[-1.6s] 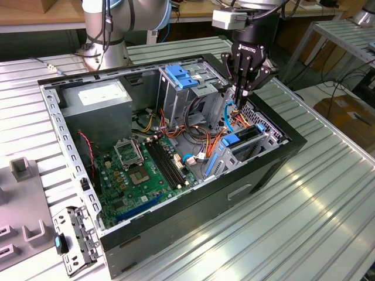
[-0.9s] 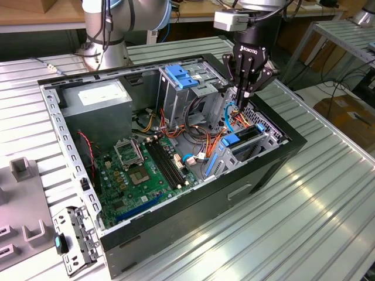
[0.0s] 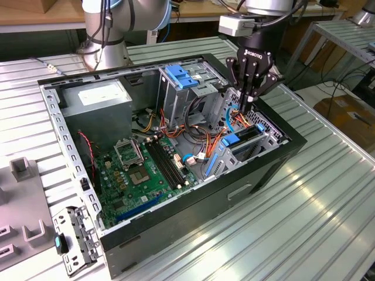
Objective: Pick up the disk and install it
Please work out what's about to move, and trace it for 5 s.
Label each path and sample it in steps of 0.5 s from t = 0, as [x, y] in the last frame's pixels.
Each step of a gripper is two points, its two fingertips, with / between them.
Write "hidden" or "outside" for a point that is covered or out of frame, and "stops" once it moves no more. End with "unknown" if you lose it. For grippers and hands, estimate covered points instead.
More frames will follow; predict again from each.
gripper: [244, 107]/[246, 109] [245, 110]/[247, 111] [243, 111]/[246, 113] [243, 113]/[245, 114] [244, 114]/[246, 115] stops

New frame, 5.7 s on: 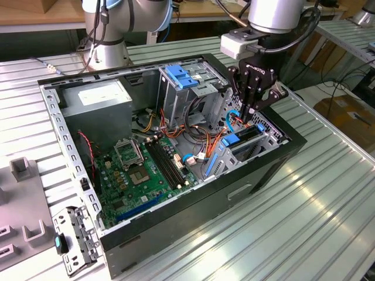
gripper: [245, 117]/[247, 118] [245, 119]/[247, 120] [244, 121]/[246, 122] [245, 123]/[248, 125] stops

